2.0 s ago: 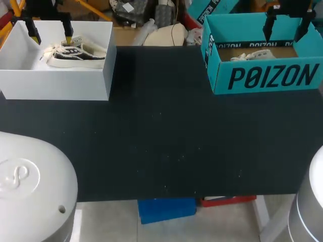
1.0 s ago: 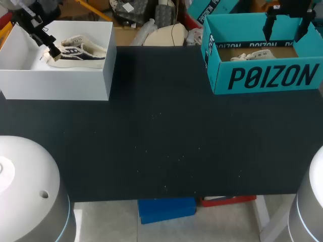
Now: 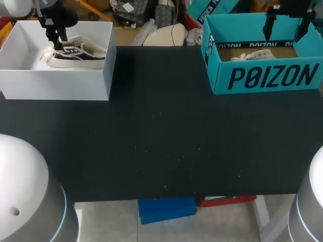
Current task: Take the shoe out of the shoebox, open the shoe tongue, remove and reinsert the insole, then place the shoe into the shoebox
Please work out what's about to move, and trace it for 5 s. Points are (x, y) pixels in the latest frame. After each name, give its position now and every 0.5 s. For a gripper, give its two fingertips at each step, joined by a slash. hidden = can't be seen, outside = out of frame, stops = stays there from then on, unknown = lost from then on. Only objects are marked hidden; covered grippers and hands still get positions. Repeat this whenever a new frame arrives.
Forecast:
black and white canvas sneaker: (75, 53) (75, 53) (75, 53) (75, 53) (75, 49) (76, 27) (82, 16) (106, 46) (131, 76) (141, 94) (146, 109)
robot's left gripper: (65, 42)/(63, 52) (74, 41)/(72, 51) (76, 52)/(73, 59) (76, 59)/(74, 65) (77, 59)/(77, 59) (72, 36)/(72, 37) (81, 15)/(81, 16) (101, 36)/(101, 37) (134, 84)/(134, 84) (144, 106)/(144, 107) (151, 121)/(151, 121)

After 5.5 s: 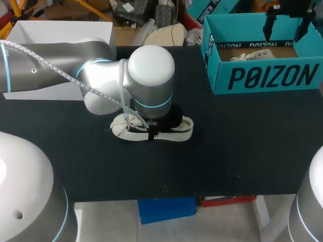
robot's left gripper: (155, 130)/(154, 132) (164, 107)/(162, 125) (134, 83)/(133, 103) (107, 80)/(106, 100) (103, 80)/(101, 100) stops
robot's right gripper: (268, 42)/(293, 41) (268, 42)/(293, 41) (268, 42)/(293, 41) (268, 42)/(293, 41) (268, 41)/(293, 41) (216, 51)/(238, 43) (186, 69)/(201, 53) (168, 91)/(172, 72) (178, 95)/(177, 76) (178, 114)/(181, 93) (181, 120)/(181, 100)

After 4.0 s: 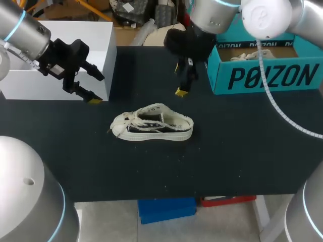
robot's left gripper: (103, 81)/(101, 100) (103, 81)/(101, 100) (103, 81)/(101, 100) (103, 80)/(101, 100) (103, 80)/(101, 100) (103, 80)/(101, 100) (103, 80)/(101, 100) (103, 80)/(101, 100) (103, 80)/(101, 100) (116, 72)/(121, 92) (129, 77)/(136, 96)
robot's right gripper: (178, 95)/(177, 76) (178, 114)/(181, 93) (181, 120)/(181, 100) (180, 130)/(181, 109) (182, 132)/(182, 113) (179, 135)/(179, 116) (175, 135)/(176, 117) (174, 139)/(175, 121) stops

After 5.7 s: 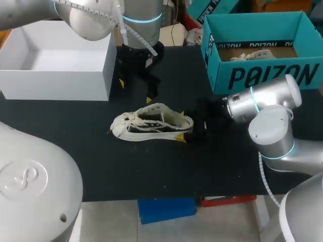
robot's left gripper: (127, 87)/(148, 101) (126, 91)/(152, 98) (135, 94)/(162, 97) (138, 95)/(165, 99) (147, 110)/(173, 115) (145, 116)/(169, 122) (142, 117)/(161, 123) (152, 119)/(155, 120) (155, 114)/(156, 114) (138, 107)/(138, 107) (118, 108)/(132, 111)

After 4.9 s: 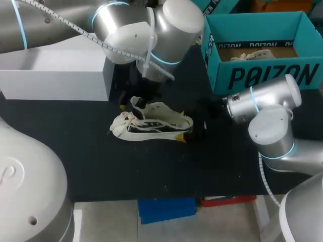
robot's left gripper: (123, 108)/(133, 110) (98, 109)/(123, 114) (100, 116)/(124, 122) (111, 105)/(136, 111) (143, 102)/(152, 104) (150, 103)/(150, 103) (144, 109)/(144, 109) (147, 107)/(147, 107) (149, 109)/(149, 109) (157, 118)/(157, 118) (159, 130)/(159, 130)

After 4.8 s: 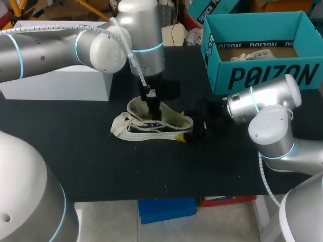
robot's left gripper: (159, 126)/(159, 126) (159, 134)/(159, 134) (160, 135)/(160, 135) (160, 135)/(160, 137) (157, 131)/(157, 136) (154, 129)/(155, 135) (152, 125)/(154, 130) (154, 129)/(154, 131) (152, 125)/(153, 126) (151, 118)/(151, 119) (153, 122)/(153, 123)

